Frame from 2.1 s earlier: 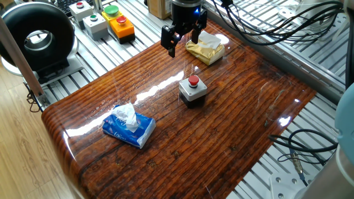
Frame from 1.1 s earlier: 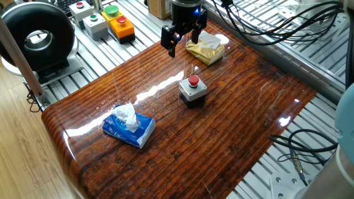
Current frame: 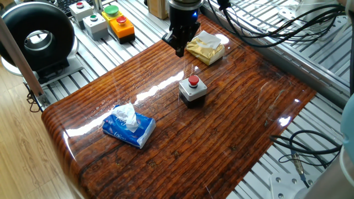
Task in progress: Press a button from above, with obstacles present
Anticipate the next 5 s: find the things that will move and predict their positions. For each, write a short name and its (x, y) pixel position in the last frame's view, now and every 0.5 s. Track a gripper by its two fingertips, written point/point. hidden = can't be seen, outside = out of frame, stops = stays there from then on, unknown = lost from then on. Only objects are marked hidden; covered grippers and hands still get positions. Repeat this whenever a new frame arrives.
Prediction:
gripper: (179, 55)/(179, 55) (179, 56)/(180, 56) (179, 57)/(179, 57) (178, 57)/(178, 57) (175, 56)/(176, 56) (175, 56)/(176, 56) (174, 58)/(175, 58) (178, 60)/(179, 59) (186, 64)/(187, 64) (196, 68)/(196, 68) (206, 69)/(206, 69)

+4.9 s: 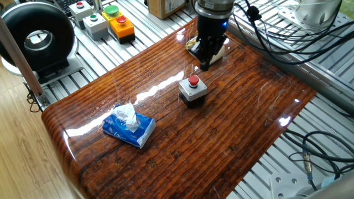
gripper: (202, 69)/(202, 69) (208, 69)/(209, 68) (199, 74)/(200, 74) (198, 77)/(198, 77) (197, 78)/(198, 78) (196, 78)/(197, 78) (195, 77)/(196, 77) (195, 78)/(196, 78) (196, 80)/(196, 80) (196, 81)/(196, 81) (198, 78)/(198, 78)

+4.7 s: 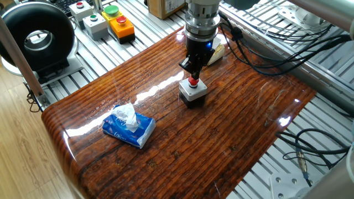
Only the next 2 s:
gripper: (196, 80)/(196, 80) (196, 81)/(196, 81) (198, 78)/(198, 78) (198, 76)/(198, 75) (195, 70)/(195, 70)

